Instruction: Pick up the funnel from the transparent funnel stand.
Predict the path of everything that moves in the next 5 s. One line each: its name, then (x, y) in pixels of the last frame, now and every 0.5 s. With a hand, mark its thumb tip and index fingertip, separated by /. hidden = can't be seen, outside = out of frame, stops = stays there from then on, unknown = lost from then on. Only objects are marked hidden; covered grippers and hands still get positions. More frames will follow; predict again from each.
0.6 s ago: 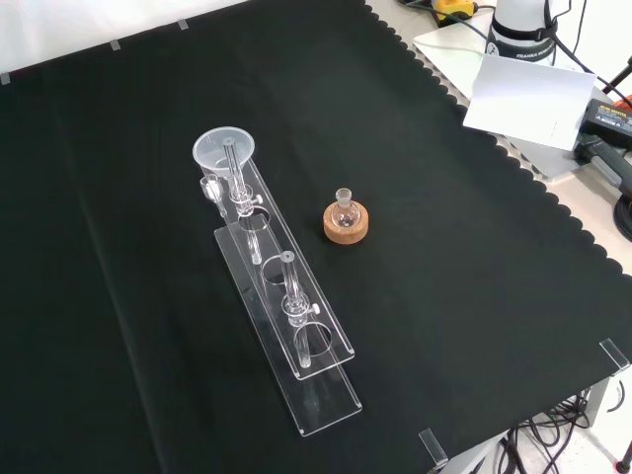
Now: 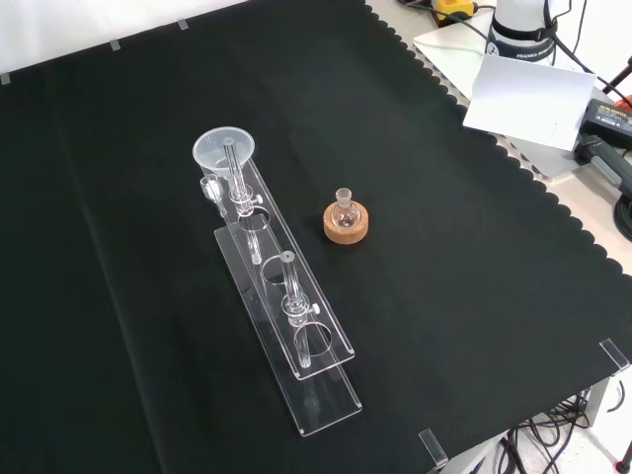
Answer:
robot hand: outside outside outside outside (251, 45)/(168, 27) (260, 76)/(171, 61) (266, 115)/(173, 108) (269, 147)/(175, 147) (269, 154)/(177, 155) (269, 160)/(178, 162) (267, 162)/(181, 166)

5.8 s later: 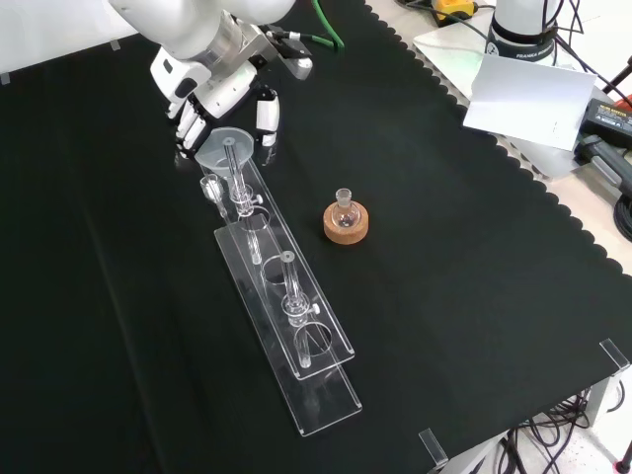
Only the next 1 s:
translucent plastic funnel: (223, 156) (229, 146) (221, 109)
robot hand: (265, 163)/(185, 169) (268, 156)/(190, 153) (262, 121)/(180, 115)

